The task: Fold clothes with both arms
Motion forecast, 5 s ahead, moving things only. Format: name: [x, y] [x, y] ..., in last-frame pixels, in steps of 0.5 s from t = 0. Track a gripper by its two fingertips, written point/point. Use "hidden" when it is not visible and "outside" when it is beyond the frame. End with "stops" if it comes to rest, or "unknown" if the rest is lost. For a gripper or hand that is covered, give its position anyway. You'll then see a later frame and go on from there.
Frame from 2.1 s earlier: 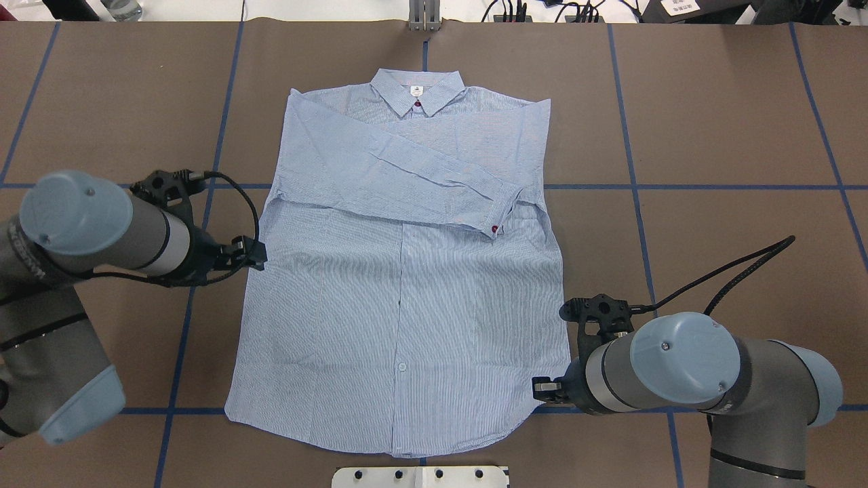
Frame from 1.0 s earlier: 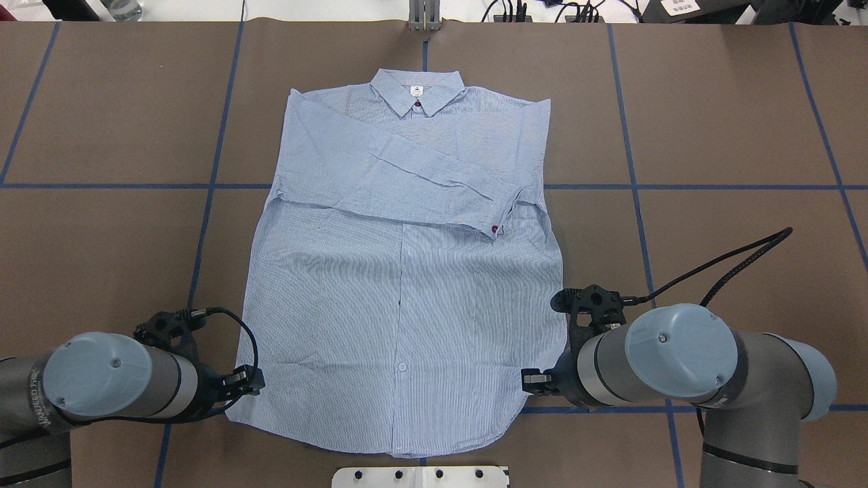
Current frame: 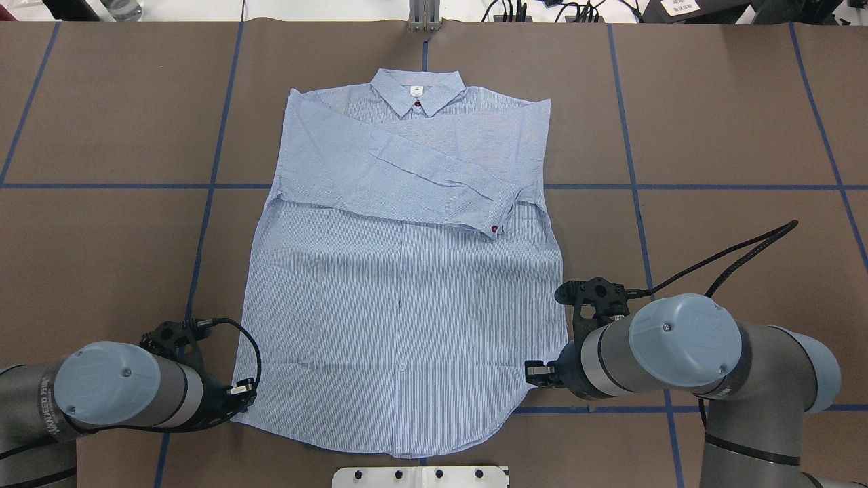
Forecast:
robot's left gripper: [224, 410]/[247, 402] [237, 405]/[238, 405] [233, 407]/[234, 407] [233, 414]/[234, 414] [232, 422]/[233, 422] [231, 420]/[232, 420] [227, 407]/[228, 406] [225, 398]/[226, 398] stops
robot's right gripper: [544, 381]/[545, 381] [546, 379]/[547, 379] [559, 376]/[560, 376] [585, 392]/[585, 392] [594, 393]/[595, 393] [598, 383]/[598, 383] [600, 375]/[600, 375] [600, 372]/[601, 372] [601, 369]/[602, 369] [603, 366]/[603, 366] [604, 361]/[604, 361]

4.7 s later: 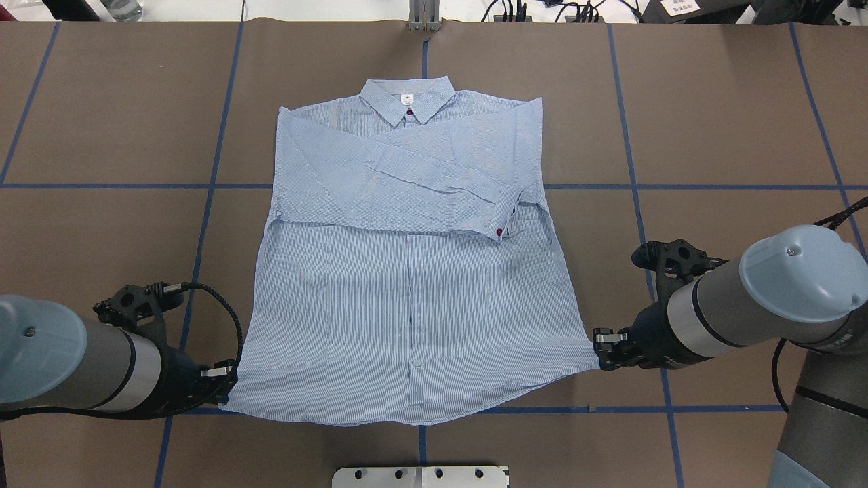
light blue striped shirt: [408, 266] [408, 261] [408, 260] [408, 240] [408, 207] [405, 185] [404, 176] stops
robot's left gripper: [223, 394]/[224, 394] [222, 392]/[223, 392] [233, 386]/[234, 386] [217, 328]/[217, 328] [220, 242]/[221, 242] [214, 158]/[215, 158] [225, 115]/[226, 114] [240, 103]/[240, 103] [254, 91]/[254, 91] stops
robot's right gripper: [603, 364]/[603, 364] [604, 360]/[605, 360] [600, 347]/[601, 347] [593, 308]/[593, 308] [589, 242]/[589, 242] [582, 180]/[582, 180] [582, 135]/[583, 136] [560, 111]/[561, 111] [555, 102]/[555, 102] [557, 110]/[557, 110] [550, 105]/[550, 105]

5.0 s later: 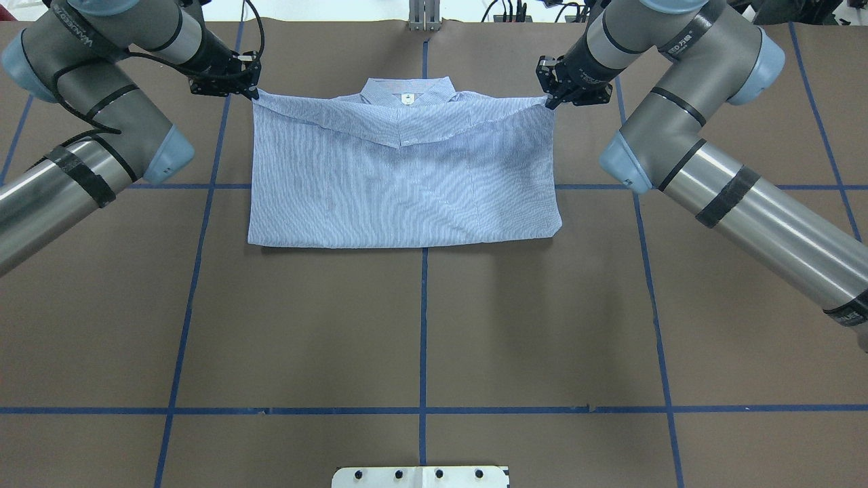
light blue striped shirt: [404, 169] [405, 170] [407, 171] [407, 171] [407, 171] [407, 171] [406, 171] [434, 191] [500, 250] [532, 322] [539, 334]
robot's left gripper: [255, 94]/[255, 94] [252, 93]/[262, 89] [234, 91]/[273, 77] [231, 93]/[274, 76] [232, 92]/[275, 76] [231, 92]/[274, 76] [228, 89]/[271, 73] [223, 83]/[267, 66] [223, 80]/[268, 62] [215, 82]/[262, 63] [220, 95]/[267, 78]
robot's right gripper: [550, 105]/[550, 105] [544, 100]/[546, 101] [527, 100]/[565, 115] [532, 165]/[577, 179] [530, 209]/[575, 220] [533, 220]/[574, 229] [548, 227]/[554, 228] [571, 250]/[572, 251] [641, 335]/[641, 335] [647, 470]/[648, 470] [641, 472]/[658, 477]

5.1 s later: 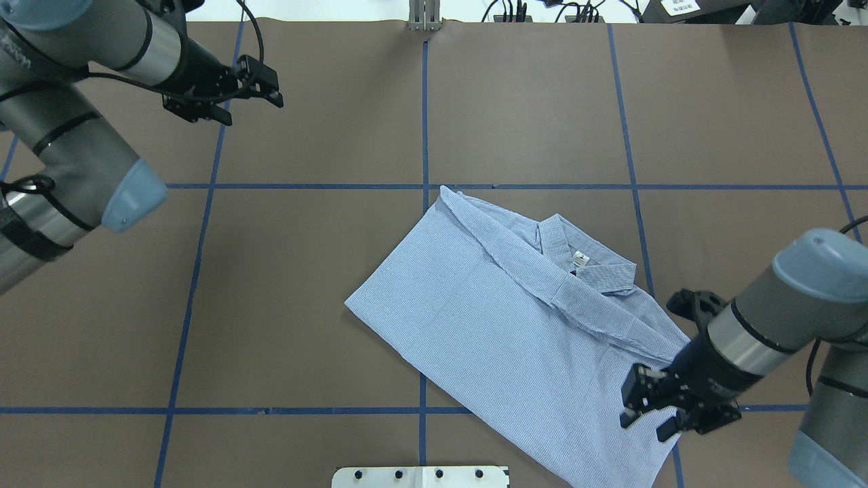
light blue striped shirt: [540, 335] [540, 335] [540, 335] [540, 335] [539, 335] [534, 333] [530, 332] [500, 308] [464, 275] [445, 248] [438, 236]
robot's left gripper: [230, 115]/[277, 99] [285, 238]/[331, 217] [325, 314]/[371, 290] [335, 313]/[376, 293] [345, 310]/[376, 295] [352, 308]/[373, 297] [360, 296]/[360, 296] [339, 232]/[339, 231] [340, 152]/[340, 152] [350, 106]/[350, 106] [358, 88]/[358, 88]
robot's right gripper: [629, 436]/[654, 446] [591, 264]/[640, 291] [598, 195]/[644, 223] [598, 190]/[645, 218] [599, 190]/[646, 218] [601, 189]/[647, 217] [605, 185]/[652, 211] [609, 180]/[656, 204] [611, 175]/[658, 199] stops

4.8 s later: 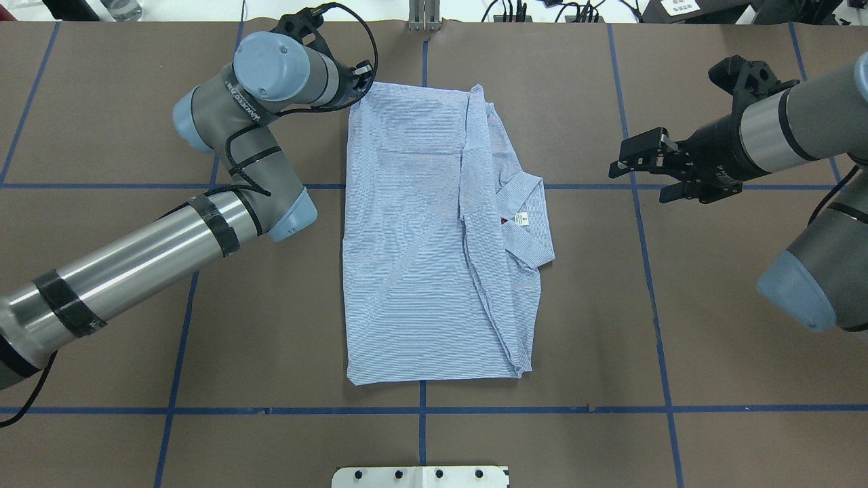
robot's left gripper: [358, 91]/[358, 91] [350, 91]/[364, 85] [326, 106]/[367, 91] [288, 129]/[329, 114] [247, 143]/[297, 132] [241, 156]/[292, 145] [243, 160]/[294, 149] [245, 162]/[295, 151] [250, 168]/[300, 158] [253, 169]/[303, 159] [260, 171]/[310, 160]
robot's right gripper: [611, 173]/[658, 196] [611, 175]/[659, 194] [586, 184]/[635, 195] [536, 200]/[590, 202] [481, 212]/[534, 209] [463, 216]/[513, 207] [453, 219]/[500, 209] [456, 228]/[503, 217] [464, 231]/[510, 219] [483, 224]/[529, 209] [526, 224]/[573, 208]

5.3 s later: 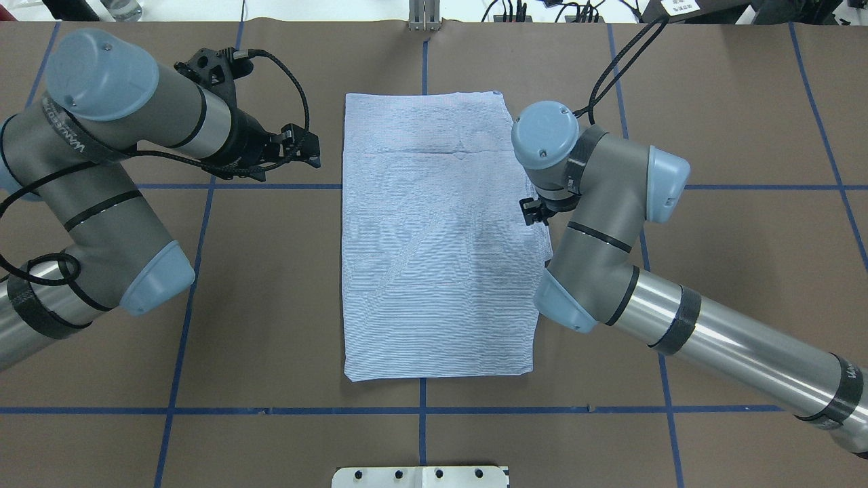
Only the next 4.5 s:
robot's left gripper: [266, 174]/[316, 162] [269, 175]/[320, 163] [289, 221]/[340, 203] [334, 331]/[383, 310] [337, 367]/[384, 346] [336, 366]/[377, 347] [342, 375]/[378, 360] [345, 376]/[378, 362] [362, 370]/[364, 369] [366, 368]/[367, 368]
robot's right gripper: [548, 220]/[596, 202] [541, 200]/[590, 182] [538, 220]/[593, 208] [541, 247]/[600, 241] [535, 260]/[593, 255] [534, 261]/[593, 256] [534, 261]/[593, 256] [533, 260]/[591, 256] [530, 259]/[589, 255] [504, 280]/[564, 289]

